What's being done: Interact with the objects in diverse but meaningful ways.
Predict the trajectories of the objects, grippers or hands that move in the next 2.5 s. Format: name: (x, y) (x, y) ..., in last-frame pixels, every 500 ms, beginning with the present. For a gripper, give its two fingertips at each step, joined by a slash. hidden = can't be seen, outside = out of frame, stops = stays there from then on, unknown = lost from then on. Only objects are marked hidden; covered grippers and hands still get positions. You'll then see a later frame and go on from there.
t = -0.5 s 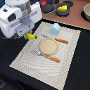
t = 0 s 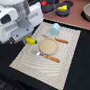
yellow toy banana: (30, 41) (35, 51) (40, 61) (43, 68) (43, 69) (43, 69)
gripper: (25, 40)/(28, 38) (29, 49)/(33, 47) (35, 61)/(38, 59) (38, 66)/(41, 63) (36, 67)/(42, 62) (35, 66)/(48, 56)

